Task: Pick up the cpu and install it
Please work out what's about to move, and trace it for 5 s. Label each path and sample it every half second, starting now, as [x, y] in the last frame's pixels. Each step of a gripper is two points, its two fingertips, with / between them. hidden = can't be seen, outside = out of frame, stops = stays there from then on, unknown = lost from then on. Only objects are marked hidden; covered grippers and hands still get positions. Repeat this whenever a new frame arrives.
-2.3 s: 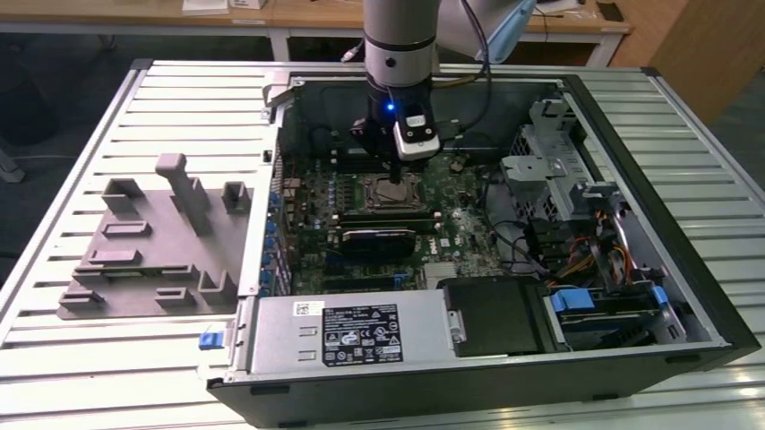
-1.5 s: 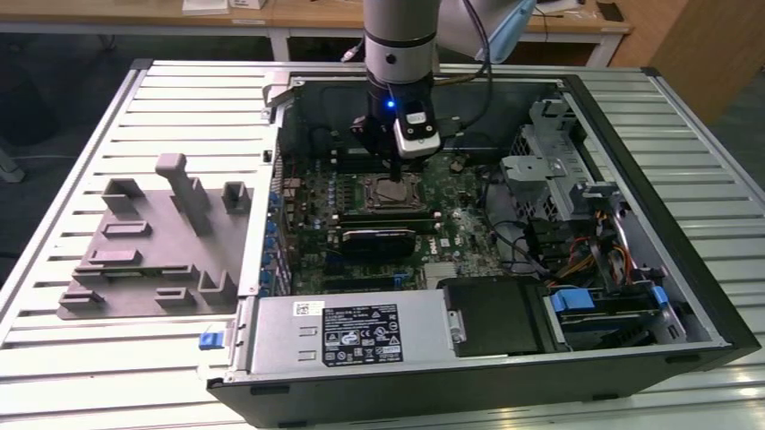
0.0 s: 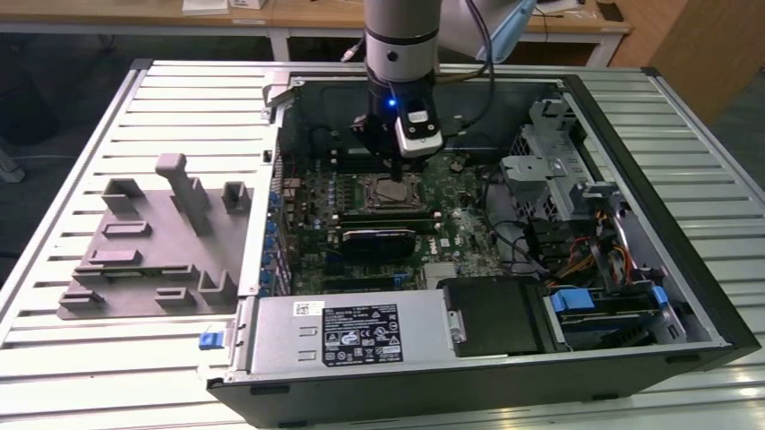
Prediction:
gripper: [398, 182]/[397, 182] [398, 187]/[398, 186] [399, 193]/[399, 193] [400, 199]/[400, 198] [400, 200]/[399, 200] [398, 201]/[398, 201] [394, 203]/[393, 203] [388, 204]/[388, 204] stops

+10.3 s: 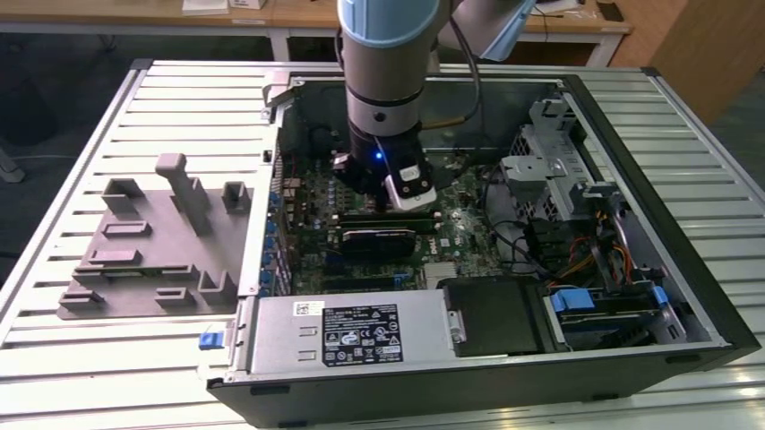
gripper: [381, 212]/[381, 211] [379, 211]/[378, 211] [375, 210]/[375, 210] [373, 212]/[372, 212] [372, 213]/[372, 213] [371, 213]/[370, 213] stops

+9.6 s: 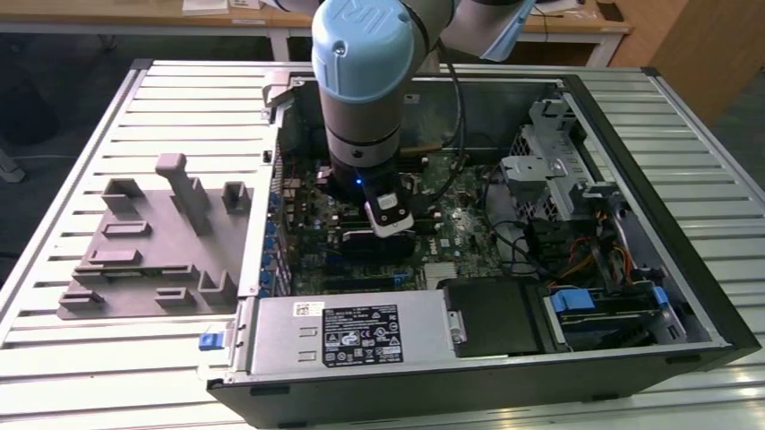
gripper: [365, 216]/[365, 216] [365, 216]/[365, 216] [365, 213]/[365, 213] [365, 210]/[365, 210] [365, 207]/[365, 207] [365, 207]/[365, 207] [365, 202]/[365, 202] [366, 195]/[365, 194] [366, 188]/[365, 187] [367, 184]/[367, 184] [372, 185]/[372, 185]

